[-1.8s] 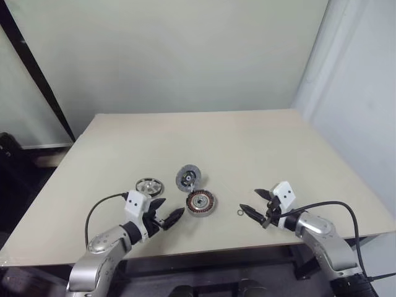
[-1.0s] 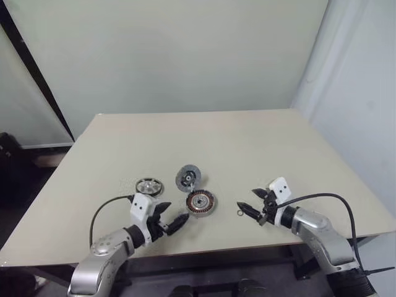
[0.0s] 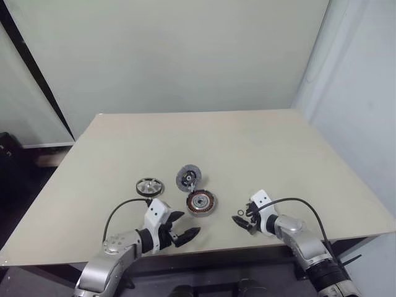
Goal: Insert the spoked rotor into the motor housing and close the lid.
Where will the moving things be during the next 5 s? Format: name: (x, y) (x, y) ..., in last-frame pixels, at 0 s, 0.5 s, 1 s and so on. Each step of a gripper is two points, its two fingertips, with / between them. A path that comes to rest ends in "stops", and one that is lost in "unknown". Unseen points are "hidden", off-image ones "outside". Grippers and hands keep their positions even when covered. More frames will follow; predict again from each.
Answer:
small metal washer ring: (240, 212) (235, 206) (230, 199) (216, 195) (199, 196) (197, 201) stops
left gripper: (184, 212)/(200, 228) (178, 209)/(195, 223) (172, 206)/(189, 219) (168, 205)/(185, 217) (166, 208)/(184, 219) (163, 210)/(181, 221) (163, 209)/(182, 220) stops
right gripper: (232, 217)/(247, 205) (229, 209)/(239, 201) (227, 201)/(232, 196) (215, 195)/(217, 192) (197, 196)/(200, 194) (196, 201)/(199, 198) (194, 201)/(200, 195) (192, 201)/(201, 192) (193, 200)/(202, 191) (193, 202)/(201, 193) (194, 203)/(201, 195)

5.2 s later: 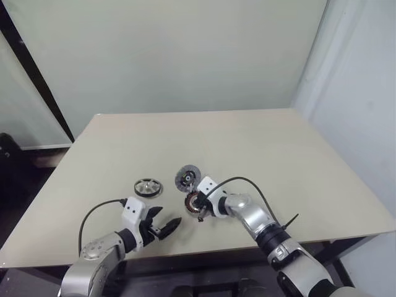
left gripper: (163, 207)/(182, 217) (164, 207)/(182, 218) (164, 208)/(182, 218) (163, 209)/(183, 219) (163, 209)/(183, 220) (164, 209)/(183, 220) (164, 209)/(183, 219) (165, 209)/(183, 219) (161, 205)/(180, 213) (151, 188)/(158, 190) (141, 186)/(145, 187)
right gripper: (193, 204)/(200, 196) (195, 203)/(200, 197) (197, 203)/(200, 198) (196, 202)/(199, 198) (196, 203)/(199, 199) (195, 203)/(198, 198) (195, 201)/(198, 198) (195, 203)/(200, 196) (186, 201)/(196, 187) (210, 210)/(221, 197) (214, 210)/(226, 197)

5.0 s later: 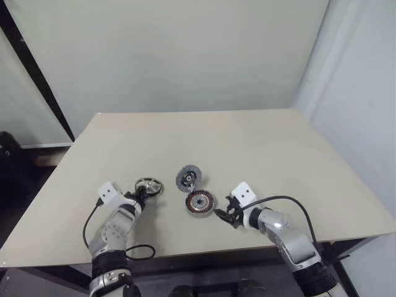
spoked metal rotor: (148, 187) (143, 195) (176, 196) (193, 196) (197, 197) (200, 199) (200, 201) (200, 204) stops
left gripper: (141, 186)/(145, 187) (134, 199)/(136, 200) (167, 199)/(169, 200) (185, 197)/(187, 198) (189, 197)/(191, 198) (193, 195)/(195, 197) (193, 189)/(195, 191) (184, 180)/(186, 182) (170, 181)/(173, 182) (172, 185)/(174, 186) (161, 203)/(173, 208)
right gripper: (214, 210)/(226, 197) (218, 211)/(231, 199) (222, 213)/(235, 201) (226, 214)/(239, 202) (227, 213)/(241, 202) (228, 213)/(241, 202) (228, 212)/(242, 201) (223, 206)/(235, 197) (201, 195)/(206, 192) (202, 201)/(212, 193) (209, 222)/(216, 200)

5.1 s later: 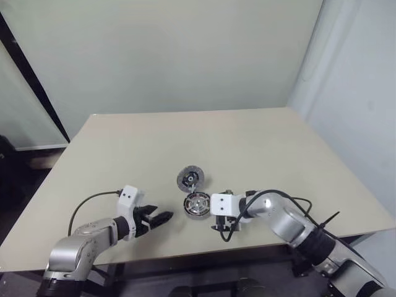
round gray motor lid: (191, 179) (191, 180) (192, 181) (196, 181) (210, 181) (212, 183) (199, 179) (197, 182) (200, 182) (208, 183) (208, 186)
left gripper: (158, 207)/(173, 213) (158, 210)/(170, 215) (159, 211)/(167, 215) (160, 212)/(164, 214) (163, 208)/(166, 210) (163, 207)/(166, 209) (165, 205)/(168, 207) (166, 206)/(169, 208) (166, 209)/(170, 211) stops
right gripper: (211, 227)/(217, 201) (205, 225)/(210, 199) (202, 223)/(207, 197) (198, 219)/(205, 195) (189, 210)/(209, 194) (189, 210)/(210, 195) (170, 230)/(190, 203) (198, 226)/(193, 198) (196, 225)/(192, 196) (194, 222)/(194, 192) (189, 223)/(196, 196)

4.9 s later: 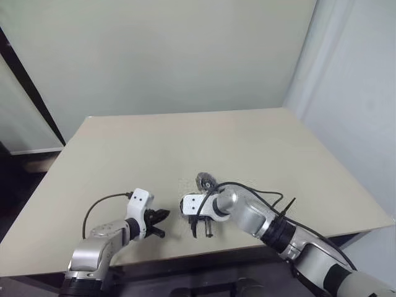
round gray motor lid: (207, 184) (209, 194) (209, 194) (206, 199) (200, 205) (195, 211) stops
round motor housing with copper coils: (194, 208) (194, 214) stops
left gripper: (167, 210)/(170, 212) (166, 210)/(170, 212) (166, 210)/(170, 212) (165, 211)/(169, 212) (164, 212)/(167, 214) (163, 213)/(166, 215) (164, 214)/(167, 216) (160, 219)/(164, 221) stops
right gripper: (191, 222)/(196, 194) (183, 228)/(196, 202) (176, 206)/(189, 187) (187, 191)/(200, 181) (190, 201)/(201, 190) (192, 211)/(201, 199) (202, 211)/(205, 190) (198, 214)/(199, 191) (193, 217)/(197, 197) (193, 214)/(196, 203) (195, 214)/(195, 207)

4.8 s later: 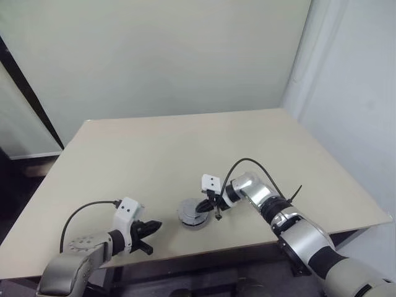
left gripper: (159, 222)/(162, 223) (160, 219)/(163, 221) (161, 221)/(164, 223) (160, 224)/(163, 226) (158, 226)/(161, 228) (155, 228)/(158, 230) (154, 228)/(157, 230) (161, 224)/(164, 226) (177, 219)/(180, 221) (188, 215)/(191, 217) (189, 213)/(192, 215)
right gripper: (196, 211)/(197, 208) (194, 218)/(193, 205) (194, 218)/(191, 198) (192, 217)/(189, 194) (192, 218)/(189, 195) (192, 220)/(189, 199) (192, 220)/(190, 200) (191, 220)/(190, 200) (192, 220)/(190, 200) (195, 218)/(194, 198) (189, 211)/(191, 191)

